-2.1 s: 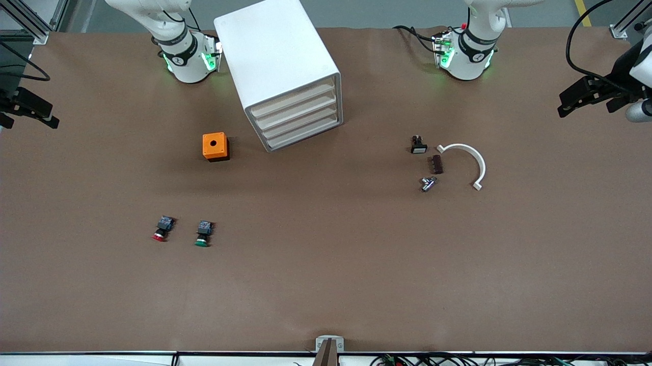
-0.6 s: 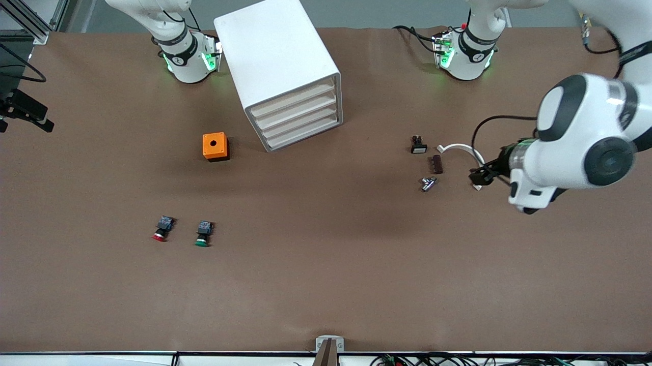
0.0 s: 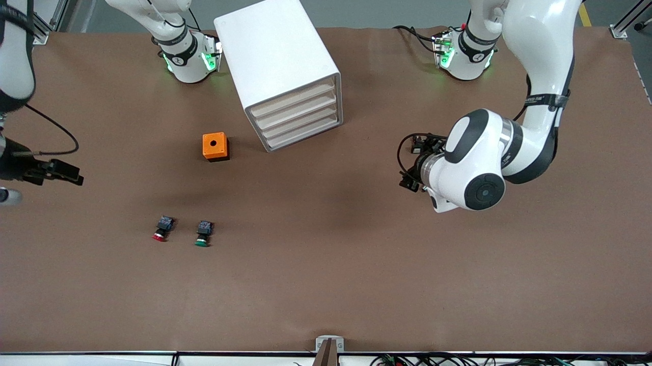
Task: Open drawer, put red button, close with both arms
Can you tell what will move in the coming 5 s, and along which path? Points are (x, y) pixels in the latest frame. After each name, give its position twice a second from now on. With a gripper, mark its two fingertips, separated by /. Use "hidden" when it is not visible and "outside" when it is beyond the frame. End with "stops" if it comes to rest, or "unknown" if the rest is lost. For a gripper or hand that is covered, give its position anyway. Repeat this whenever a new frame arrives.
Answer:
red push button: (163, 229) (163, 229) (163, 229) (163, 229) (162, 228) (161, 227) (160, 216) (167, 194) (237, 164) (269, 148) (294, 141)
white drawer: (284, 83) (284, 83) (284, 83) (284, 83) (284, 83) (284, 83) (293, 99) (308, 129) (309, 134) stops
robot's left gripper: (402, 172)/(418, 144) (369, 162)/(375, 135) (344, 147)/(343, 123) (323, 127)/(320, 108) (310, 113)/(308, 98) (307, 110)/(305, 99) (310, 117)/(310, 114) (332, 152)/(331, 149) (337, 163)/(335, 149) (364, 184)/(361, 161) (399, 196)/(396, 170)
robot's right gripper: (43, 182)/(80, 182) (82, 200)/(112, 207) (127, 210)/(152, 219) (147, 218)/(169, 228) (151, 219)/(172, 230) (160, 223)/(169, 227) (154, 214)/(164, 219) (171, 181)/(181, 189) (242, 152)/(252, 162) (273, 138)/(281, 148) (300, 130)/(307, 140)

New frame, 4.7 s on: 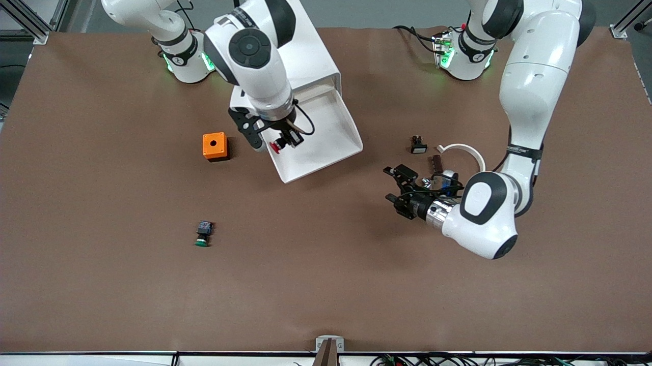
red push button: (282, 142) (305, 139) (316, 140) (317, 145) (317, 144) (317, 143) hidden hidden hidden hidden hidden
white drawer: (309, 134) (309, 134) (309, 134) (309, 134) (309, 134) (309, 134) (297, 111) (285, 84) stops
robot's left gripper: (387, 194)/(385, 170) (405, 198)/(405, 170) (409, 205)/(416, 174) (394, 210)/(410, 183) (339, 207)/(363, 190) (312, 184)/(337, 173) (298, 160)/(323, 150) (285, 136)/(309, 126) (285, 137)/(309, 128) (315, 181)/(340, 166) (382, 213)/(408, 194)
robot's right gripper: (287, 133)/(295, 143) (309, 131)/(316, 141) (318, 132)/(324, 142) (311, 129)/(327, 151) (255, 150)/(281, 167) (146, 171)/(182, 177) (56, 164)/(94, 165) (38, 155)/(77, 157) (23, 156)/(64, 158) (12, 144)/(54, 148) (8, 123)/(51, 126)

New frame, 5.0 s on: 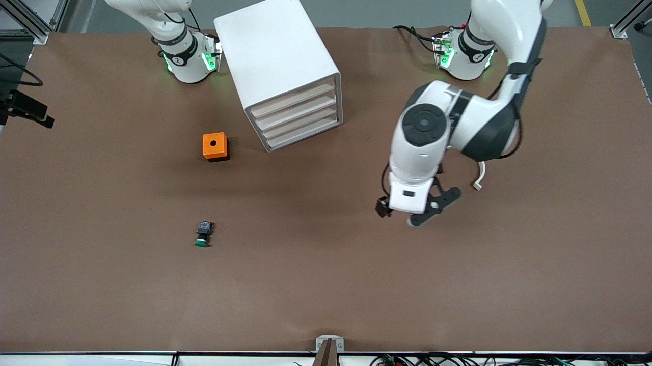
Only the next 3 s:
robot's left gripper: (388, 213)/(416, 195) (455, 215)/(487, 197) (508, 201)/(545, 186) (539, 174)/(580, 162) (560, 143)/(602, 135) (552, 128)/(596, 123) (551, 127)/(594, 122)

